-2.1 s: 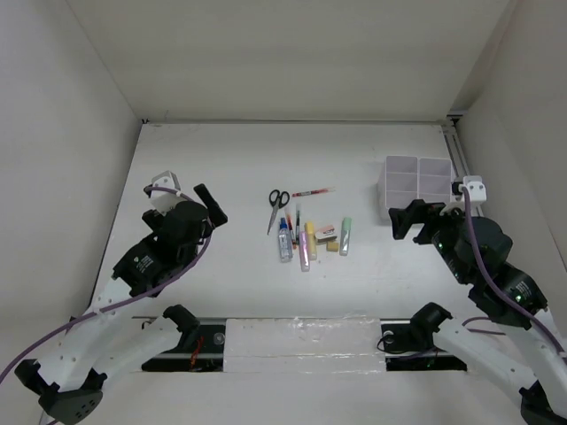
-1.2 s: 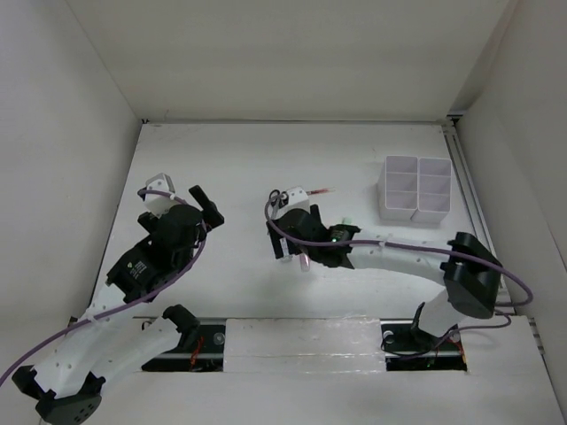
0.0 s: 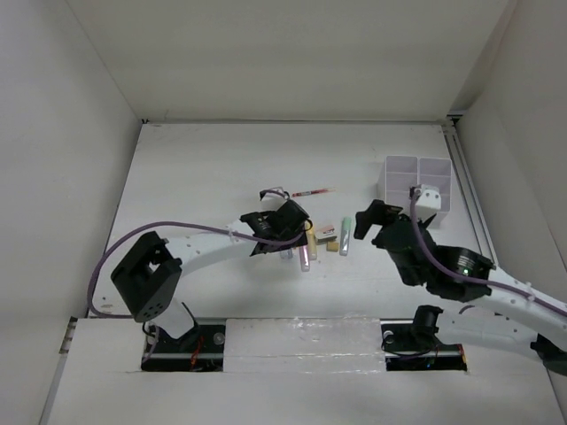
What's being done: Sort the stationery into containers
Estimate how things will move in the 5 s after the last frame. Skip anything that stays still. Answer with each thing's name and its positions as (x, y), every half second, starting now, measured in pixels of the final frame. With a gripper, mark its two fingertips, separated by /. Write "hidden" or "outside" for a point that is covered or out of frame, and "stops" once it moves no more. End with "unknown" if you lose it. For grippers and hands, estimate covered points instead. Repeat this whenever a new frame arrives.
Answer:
clear spray bottle with blue cap: (284, 240) (284, 240) (284, 240) hidden (288, 214) (294, 213) (300, 211) (305, 208) (373, 159) hidden hidden
robot's left gripper: (268, 244)/(298, 238) (273, 249)/(297, 244) (273, 250)/(290, 246) (275, 249)/(284, 247) (284, 232)/(293, 231) (288, 231)/(296, 234) (293, 229)/(301, 233) (285, 222)/(313, 237) (267, 230)/(299, 236) (256, 236)/(289, 237) (260, 237)/(293, 240)
robot's right gripper: (359, 212)/(393, 218) (354, 217)/(389, 220) (353, 217)/(387, 219) (351, 218)/(386, 219) (352, 200)/(383, 200) (299, 209)/(320, 203) (287, 218)/(298, 212) (295, 213)/(301, 210) (382, 152)/(392, 152) (422, 156)/(432, 158) (432, 148)/(442, 150)

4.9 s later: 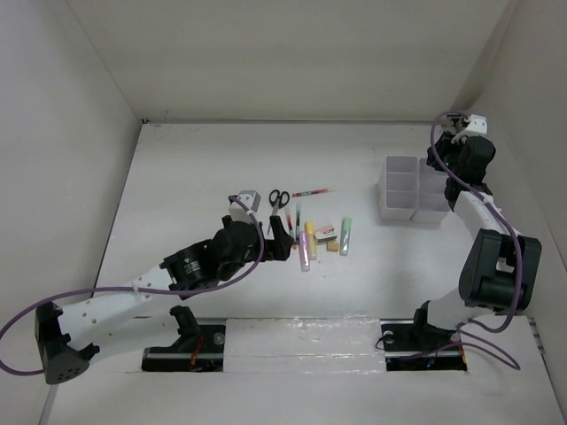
orange-capped pen: (291, 228) (291, 228) (291, 228) hidden hidden hidden (291, 228) (290, 228) (285, 226) (277, 223) (277, 223)
robot's left gripper: (260, 236)/(292, 239) (263, 239)/(295, 243) (265, 238)/(297, 243) (265, 240)/(298, 243) (283, 242)/(315, 241) (287, 252)/(316, 251) (288, 254)/(310, 253) (288, 259)/(305, 259) (289, 259)/(302, 259) (293, 259)/(300, 259) (292, 261)/(298, 261)
robot's right gripper: (430, 148)/(441, 150) (430, 146)/(439, 148) (425, 151)/(445, 156) (401, 138)/(431, 141) (377, 169)/(408, 171) (376, 180)/(407, 180) (374, 181)/(405, 182) (373, 182)/(404, 182) (370, 184)/(400, 184) (369, 184)/(399, 184) (363, 187)/(393, 186)

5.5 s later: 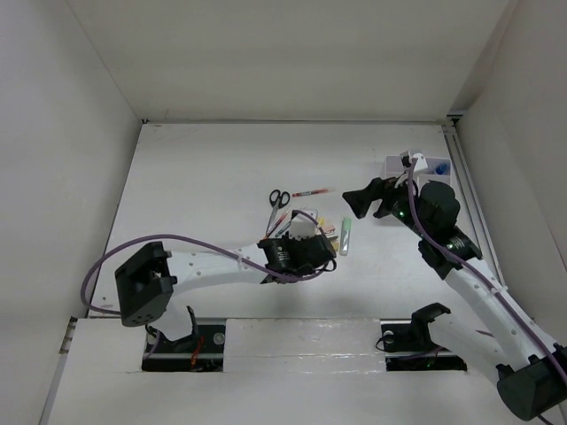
pink highlighter: hidden (303, 214) (307, 210) (316, 210) (344, 188) (393, 155) (404, 154) (410, 155) (406, 167) (405, 168) hidden
robot's left gripper: (299, 259)/(306, 260) (299, 230)/(305, 231) (303, 230)/(309, 233) (305, 234)/(313, 237) (281, 231)/(315, 240) (270, 241)/(304, 246) (270, 247)/(303, 254) (270, 249)/(303, 257) (270, 248)/(303, 256) (283, 240)/(315, 248) (291, 233)/(318, 245)
robot's right gripper: (344, 193)/(368, 185) (320, 207)/(335, 197) (302, 213)/(314, 202) (298, 204)/(301, 201) (342, 165)/(347, 164) (398, 140)/(404, 141) (409, 141)/(414, 141) (408, 138)/(413, 138) (398, 139)/(422, 141) (376, 135)/(405, 129) (378, 166)/(408, 156)

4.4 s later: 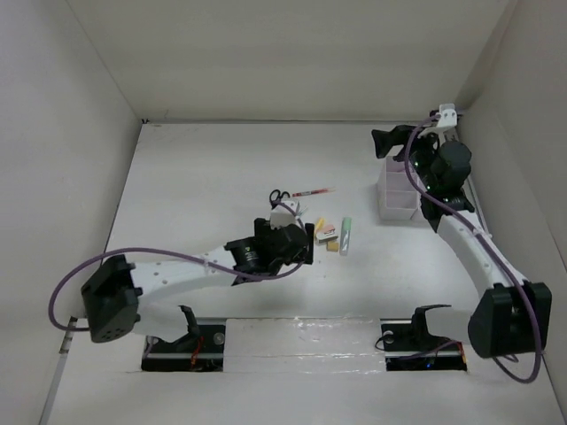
yellow highlighter: (314, 235) hidden hidden hidden hidden (320, 204) (324, 198) (328, 192) (379, 149) (402, 154) (397, 163)
robot's left gripper: (276, 242)/(309, 247) (290, 236)/(318, 248) (303, 236)/(323, 247) (308, 240)/(317, 244) (303, 241)/(306, 243) (314, 214)/(318, 216) (318, 212)/(321, 214) (307, 203)/(334, 220) (292, 220)/(322, 235) (280, 231)/(310, 245) (282, 233)/(312, 247)
robot's right gripper: (376, 129)/(405, 126) (378, 163)/(408, 154) (375, 171)/(404, 160) (376, 172)/(405, 161) (373, 174)/(400, 163) (340, 186)/(359, 175) (319, 189)/(335, 180) (315, 188)/(319, 185) (376, 135)/(384, 135) (400, 142)/(407, 141) (400, 140)/(409, 139)

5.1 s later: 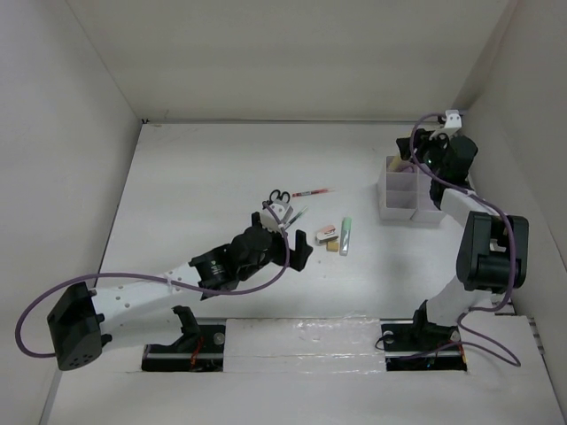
green highlighter: (346, 236) (346, 236) (346, 236) hidden hidden hidden hidden hidden (353, 206) (352, 206) (361, 182)
robot's left gripper: (282, 233)/(312, 247) (291, 233)/(321, 246) (338, 222)/(368, 234) (348, 230)/(376, 242) (341, 233)/(367, 242) (342, 239)/(361, 244) (351, 241)/(355, 242) (347, 236)/(351, 238) (346, 219)/(351, 222) (347, 215)/(351, 218) (329, 212)/(360, 227)
robot's right gripper: (398, 139)/(412, 138) (396, 131)/(423, 129) (414, 143)/(444, 151) (417, 157)/(449, 163) (413, 160)/(444, 165) (413, 160)/(443, 165) (411, 161)/(440, 165) (390, 173)/(412, 175) (358, 195)/(371, 190) (341, 197)/(344, 197) (353, 172)/(357, 172)

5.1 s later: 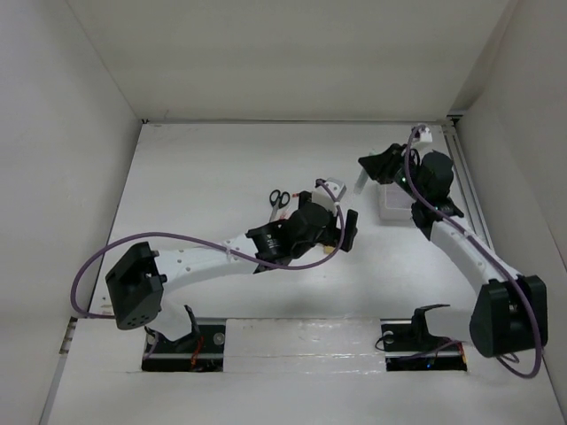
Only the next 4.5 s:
green highlighter: (364, 174) (390, 156) (404, 157) (408, 163) (406, 166) (405, 166) hidden (405, 166) stops
robot's left gripper: (325, 215)/(356, 230) (301, 231)/(332, 242) (296, 238)/(327, 250) (298, 240)/(328, 252) (294, 240)/(325, 252) (297, 226)/(329, 233) (313, 250)/(341, 257) (325, 249)/(344, 252) (328, 249)/(336, 250) (337, 261)/(344, 264)
robot's right gripper: (360, 158)/(364, 158) (388, 140)/(392, 140) (401, 140)/(405, 140) (401, 140)/(412, 141) (394, 135)/(413, 135) (372, 149)/(397, 152) (396, 169)/(422, 178) (392, 175)/(418, 183) (392, 176)/(418, 183) (391, 178)/(414, 186)

